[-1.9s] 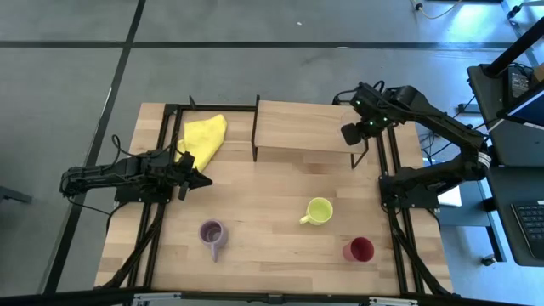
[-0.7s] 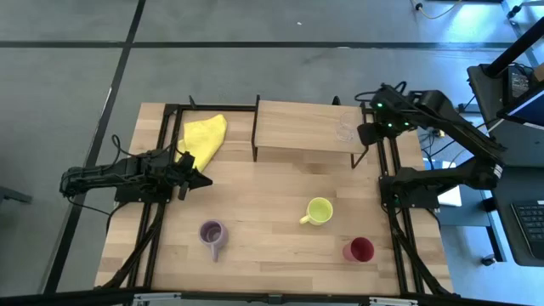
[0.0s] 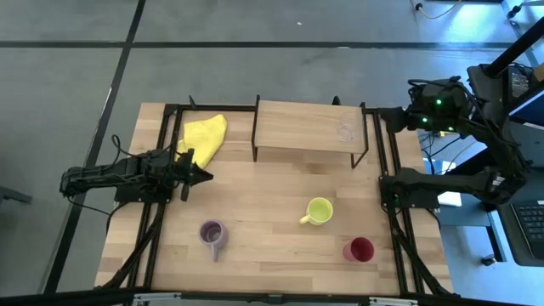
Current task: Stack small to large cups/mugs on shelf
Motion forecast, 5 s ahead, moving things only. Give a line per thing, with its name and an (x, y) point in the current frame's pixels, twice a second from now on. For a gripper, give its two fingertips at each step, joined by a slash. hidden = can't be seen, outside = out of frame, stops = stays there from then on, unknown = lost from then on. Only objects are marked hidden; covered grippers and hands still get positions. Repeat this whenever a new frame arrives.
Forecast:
yellow-green mug: (318, 212) (318, 212) (318, 212) (318, 212) (318, 212) (318, 212) (318, 213) (317, 213) (313, 204) (307, 167) (316, 134)
robot's left gripper: (214, 176)/(214, 178) (215, 166)/(215, 167) (210, 155)/(209, 156) (210, 156)/(210, 157) (212, 157)/(212, 158) (213, 157)/(212, 158) (213, 157)/(212, 158) (213, 156)/(213, 157) (212, 152)/(212, 153) stops
robot's right gripper: (380, 116)/(386, 115) (372, 149)/(378, 148) (361, 165)/(366, 163) (347, 181)/(352, 177) (334, 206)/(340, 202) (330, 208)/(337, 206) (328, 213)/(335, 212) (331, 211)/(333, 211) (325, 200)/(326, 199) (318, 150)/(319, 149) (324, 119)/(324, 119)

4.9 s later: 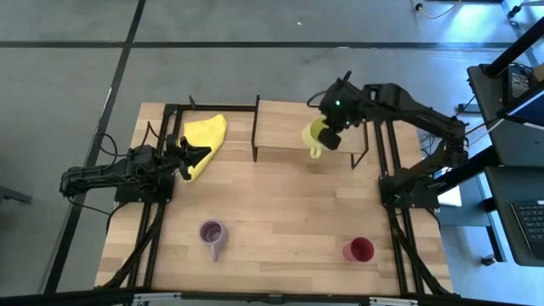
yellow-green mug: (316, 136) (316, 124) (321, 121) (322, 123) (323, 125) stops
robot's right gripper: (323, 122)/(324, 122) (322, 112)/(322, 112) (325, 108)/(325, 108) (327, 111)/(327, 111) (327, 113)/(327, 113) (325, 113)/(326, 112) (326, 115)/(327, 114) (329, 115)/(330, 113) (328, 116)/(331, 112) (328, 116)/(331, 112) (332, 113)/(336, 108)

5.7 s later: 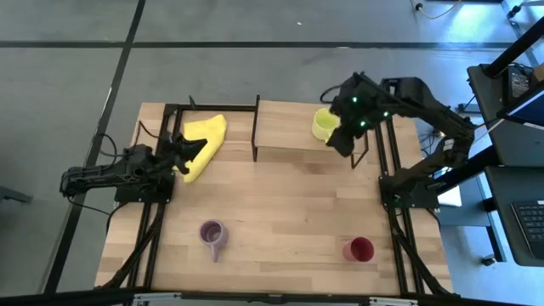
purple mug: (213, 236) (213, 236) (213, 236) (213, 236) (212, 236) (211, 236) (209, 236) (210, 236) (209, 235) (219, 225) (235, 206)
robot's left gripper: (207, 140)/(208, 141) (208, 148)/(208, 149) (203, 175)/(203, 176) (199, 211)/(199, 212) (207, 223)/(207, 227) (211, 220)/(212, 225) (213, 220)/(213, 225) (212, 221)/(210, 227) (213, 219)/(212, 224) (217, 221)/(217, 222) (233, 183)/(233, 185)
robot's right gripper: (326, 147)/(330, 141) (301, 161)/(305, 154) (291, 173)/(295, 167) (304, 178)/(308, 171) (311, 190)/(313, 180) (313, 193)/(316, 183) (318, 191)/(321, 181) (318, 192)/(321, 182) (320, 191)/(324, 182) (324, 189)/(328, 180) (346, 171)/(351, 163)

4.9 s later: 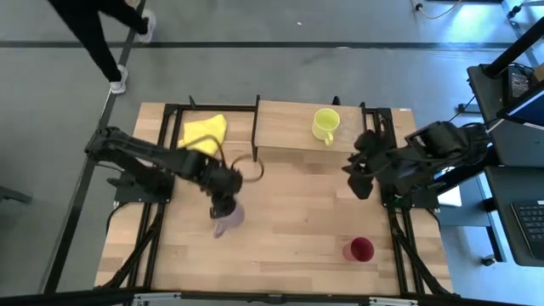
purple mug: (229, 215) (262, 171) (295, 128) (285, 123) stops
robot's left gripper: (229, 195)/(229, 196) (270, 147)/(271, 149) (287, 109)/(287, 111) (280, 107)/(281, 108) (277, 108)/(278, 109) (281, 106)/(282, 108) (285, 107)/(286, 110) (282, 109)/(283, 112) (283, 111)/(283, 113) (283, 108)/(284, 112) (283, 103)/(284, 107)
robot's right gripper: (342, 170)/(348, 161) (362, 179)/(368, 172) (356, 177)/(363, 172) (347, 171)/(354, 169) stops

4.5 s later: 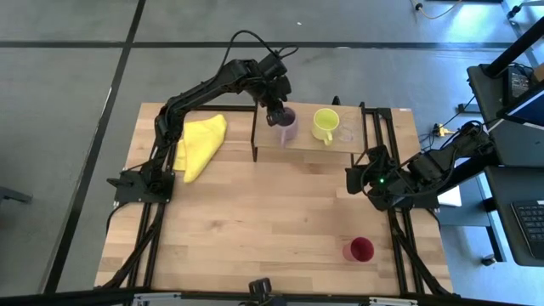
robot's left gripper: (283, 108)/(284, 112) (283, 103)/(284, 107) (279, 102)/(281, 106) (283, 101)/(284, 105) (268, 93)/(270, 97) (272, 108)/(273, 111) (265, 111)/(267, 114) (270, 119)/(272, 122) (277, 123)/(278, 125) (278, 122)/(280, 124) (279, 118)/(281, 120)

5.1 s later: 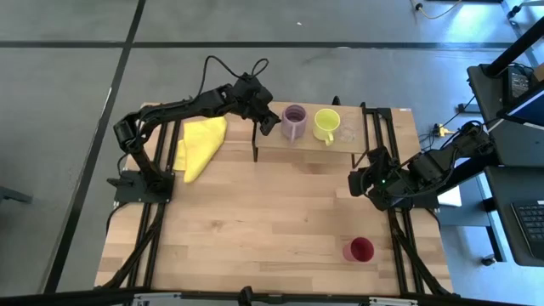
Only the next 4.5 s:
red plastic cup: (359, 250) (359, 250) (359, 250) (359, 250) (358, 250) (357, 251) (357, 251) (355, 250) (348, 248) (319, 231)
robot's left gripper: (280, 118)/(281, 121) (278, 123)/(279, 126) (277, 133)/(278, 136) (261, 162)/(262, 166) (254, 187)/(255, 191) (253, 189)/(255, 193) (254, 184)/(256, 188) (252, 183)/(255, 187) (249, 184)/(251, 189) (248, 194)/(250, 198)
robot's right gripper: (351, 174)/(359, 170) (351, 174)/(359, 171) (355, 206)/(361, 201) (370, 228)/(376, 221) (366, 239)/(371, 232) (362, 236)/(367, 230) (364, 244)/(369, 237) (362, 247)/(367, 240) (356, 238)/(357, 237) (329, 222)/(329, 222)

